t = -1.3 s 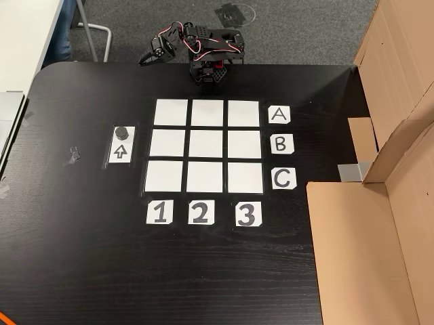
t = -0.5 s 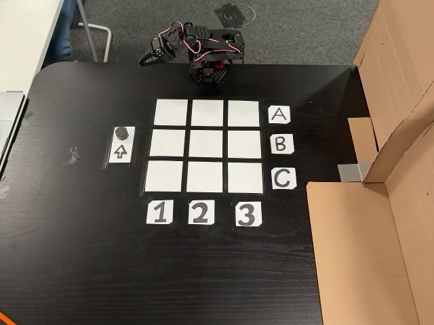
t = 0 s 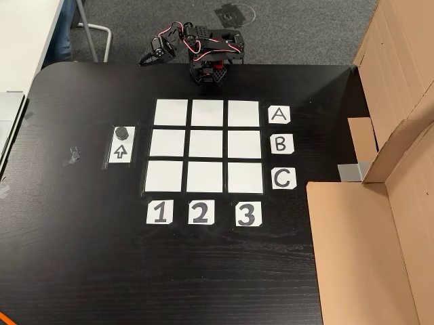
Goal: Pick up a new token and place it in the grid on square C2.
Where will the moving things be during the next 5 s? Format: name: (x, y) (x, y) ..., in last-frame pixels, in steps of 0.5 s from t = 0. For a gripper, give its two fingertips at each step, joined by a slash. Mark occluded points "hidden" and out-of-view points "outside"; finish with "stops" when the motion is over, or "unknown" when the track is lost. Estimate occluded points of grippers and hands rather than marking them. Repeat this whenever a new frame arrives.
gripper: (140, 65)/(140, 65) (139, 65)/(132, 60) (143, 65)/(131, 59) (138, 64)/(121, 62) (128, 67)/(110, 68) (120, 77)/(101, 81) (119, 93)/(97, 100) (121, 107)/(97, 117) (131, 120)/(108, 132) (131, 125)/(108, 137) (130, 128)/(107, 139)

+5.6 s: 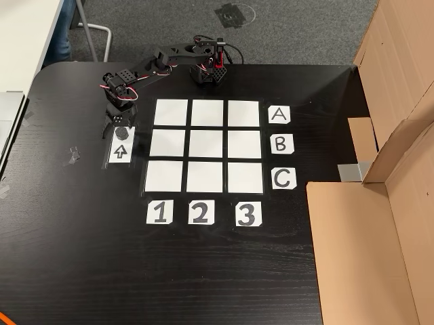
black round token: (121, 133) (123, 131) (119, 126) (122, 125) (137, 129) (158, 139) (176, 150) (192, 160) (197, 166) (201, 170) (202, 169)
gripper: (129, 128)/(106, 139) (128, 130)/(120, 134) (128, 128)/(119, 132) (126, 124)/(117, 127) (141, 128)/(133, 133) (166, 138)/(160, 143) (186, 148)/(181, 154) (194, 159)/(190, 165) (201, 164)/(196, 171) (204, 169)/(200, 175) (206, 165)/(202, 172)

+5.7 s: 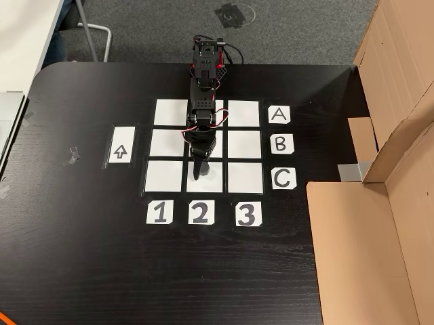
gripper: (206, 162)/(197, 180) (202, 160)/(189, 179) (186, 151)/(166, 167) (149, 118)/(120, 119) (125, 73)/(113, 66) (132, 52)/(132, 52) (138, 57)/(138, 57) (142, 63)/(142, 63) (142, 65)/(142, 65) stops

